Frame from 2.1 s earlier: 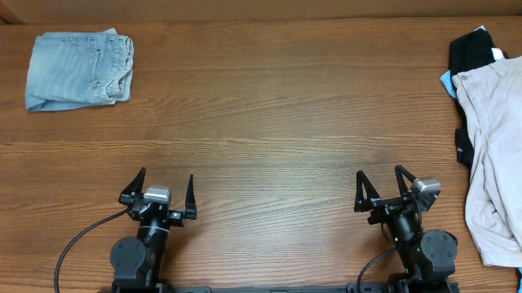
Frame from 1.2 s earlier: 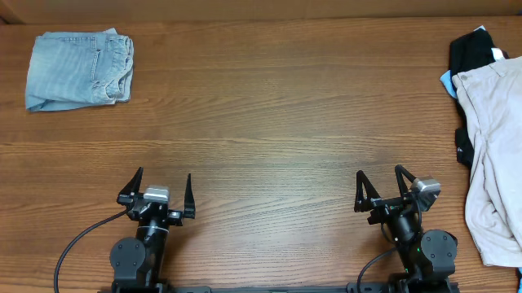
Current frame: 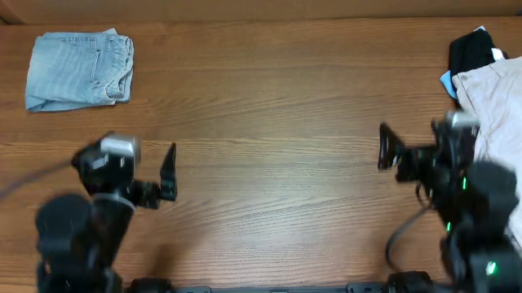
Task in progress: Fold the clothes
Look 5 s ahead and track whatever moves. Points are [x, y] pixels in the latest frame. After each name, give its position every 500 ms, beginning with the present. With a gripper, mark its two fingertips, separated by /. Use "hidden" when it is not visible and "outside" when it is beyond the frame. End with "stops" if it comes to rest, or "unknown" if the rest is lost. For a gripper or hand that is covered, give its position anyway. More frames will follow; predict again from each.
beige shorts: [501, 159] [501, 159] [501, 159] [501, 159] [501, 159] [501, 159] [447, 168] [397, 173] [382, 170] [368, 167] [365, 166]
robot's left gripper: [115, 135]/[172, 145] [130, 107]/[179, 114] [143, 109]/[187, 114] [143, 105]/[187, 110] [145, 106]/[188, 110] [149, 108]/[191, 112] [147, 97]/[189, 102] [118, 100]/[162, 100] [122, 101]/[165, 101] [128, 106]/[169, 105] [127, 101]/[169, 101]
robot's right gripper: [382, 126]/[430, 122] [370, 82]/[415, 79] [510, 94]/outside [485, 126]/[511, 155] [479, 137]/[495, 150] [483, 151]/[483, 152] [458, 119]/[459, 119] [313, 112]/[343, 114] [409, 95]/[437, 110] [408, 109]/[424, 116] [419, 112]/[419, 112]

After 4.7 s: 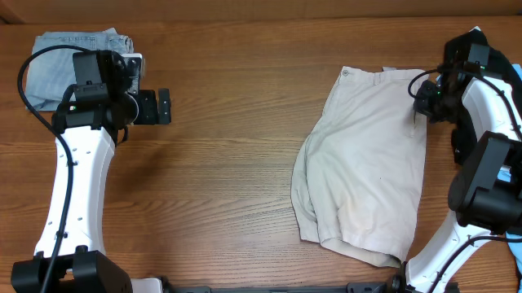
beige shorts: [365, 166] [365, 166] [354, 157] [333, 152] [287, 163] [287, 163] [287, 163] [295, 147] [307, 131] [315, 128] [316, 128]
robot's left gripper: [128, 102]/[169, 102] [127, 101]/[169, 101] [127, 100]/[168, 99] [98, 101]/[141, 96] [88, 99]/[131, 93] [142, 96]/[182, 100] [170, 95]/[208, 105] [176, 101]/[212, 110] [176, 98]/[212, 108] [166, 93]/[204, 103] [140, 111]/[186, 113]
robot's right gripper: [416, 110]/[421, 112] [420, 112]/[420, 112] [389, 86]/[389, 86] [216, 117]/[219, 117] [240, 126]/[272, 124] [332, 139]/[362, 146] [340, 166]/[358, 170] [350, 121]/[366, 127] [364, 88]/[378, 95] [357, 78]/[390, 91] [406, 104]/[452, 129]

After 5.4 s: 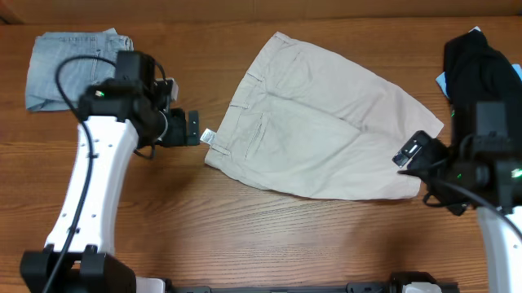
beige shorts: [316, 128] [316, 128] [316, 128] [299, 136] [277, 147] [266, 151] [259, 152] [259, 149] [267, 142] [270, 140] [271, 139]
robot's left gripper: [157, 138]/[198, 134] [179, 140]/[215, 139] [217, 134]/[243, 150] [212, 144]/[240, 158] [145, 168]/[181, 159] [132, 183]/[167, 170] [132, 153]/[168, 141] [123, 116]/[161, 105] [127, 102]/[164, 92] [114, 79]/[155, 70] [90, 91]/[138, 81]
robot's right gripper: [400, 156]/[440, 187] [376, 181]/[408, 211] [375, 178]/[406, 207] [375, 175]/[406, 204] [370, 170]/[399, 196] [341, 169]/[363, 182] [353, 172]/[354, 172] [348, 150]/[350, 151] [366, 104]/[367, 105] [365, 90]/[383, 101] [392, 94]/[416, 110]

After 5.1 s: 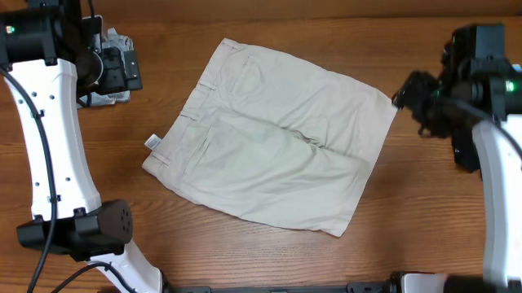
robot's left gripper: [89, 93]/[138, 83] [77, 128]/[129, 115] [93, 140]/[138, 127] [101, 146]/[144, 135] [102, 152]/[145, 141] [122, 177]/[162, 165] [136, 181]/[171, 165] [145, 178]/[169, 161] [156, 179]/[165, 172] [153, 157]/[153, 157] [143, 135]/[143, 135]
robot's right gripper: [390, 104]/[415, 120] [335, 196]/[362, 208] [323, 225]/[347, 236] [320, 227]/[336, 234] [330, 235]/[330, 235] [334, 238]/[334, 238] [334, 238]/[334, 238] [334, 238]/[334, 238] [333, 237]/[334, 237] [341, 227]/[341, 227] [355, 223]/[356, 223]

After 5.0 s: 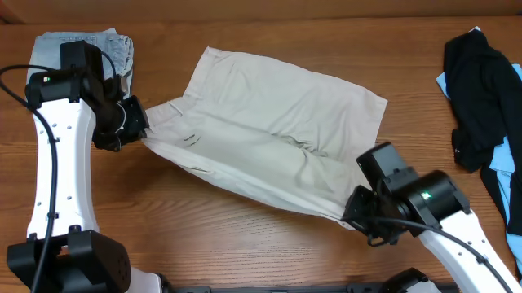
beige shorts: [275, 134] [277, 135] [275, 126] [270, 120] [272, 115] stops
robot's left gripper: [143, 135]/[143, 135] [149, 125]/[149, 125] [146, 98]/[146, 97] [154, 75]/[154, 75] [182, 44]/[183, 44] [176, 53]/[211, 46] [160, 70]/[200, 69] [165, 83]/[203, 84] stops
robot's right gripper: [355, 223]/[356, 223] [365, 210]/[365, 210] [361, 167]/[361, 167] [367, 124]/[367, 124] [372, 108]/[372, 108] [366, 92]/[397, 113] [345, 120]/[378, 135] [338, 146]/[360, 157] [343, 147]/[368, 159] [343, 148]/[368, 160] [346, 149]/[356, 155]

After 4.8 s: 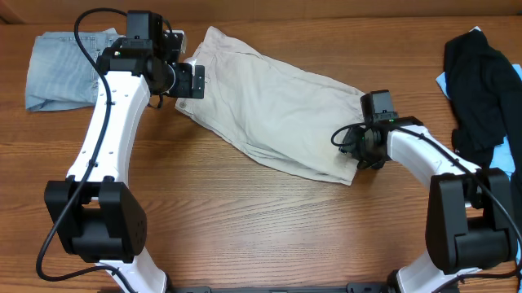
beige shorts: [273, 112] [275, 112] [302, 114] [308, 115] [308, 115] [326, 119] [294, 119] [276, 118] [259, 117] [266, 117] [285, 118]
robot's left gripper: [164, 84]/[203, 85] [164, 86]/[203, 87] [167, 87]/[205, 89] [199, 80]/[229, 89] [208, 97]/[235, 105] [242, 111]/[242, 111] [208, 109]/[209, 109] [191, 103]/[192, 103] [191, 105]/[191, 105] [217, 96]/[218, 96] [282, 104]/[282, 105]
robot's right gripper: [344, 148]/[362, 157] [352, 155]/[354, 156] [385, 134]/[401, 142] [383, 118]/[412, 131] [379, 105]/[409, 117] [370, 100]/[395, 110] [378, 108]/[384, 111] [355, 117]/[355, 117] [323, 123]/[323, 123] [323, 140]/[323, 140] [323, 141]/[323, 141]

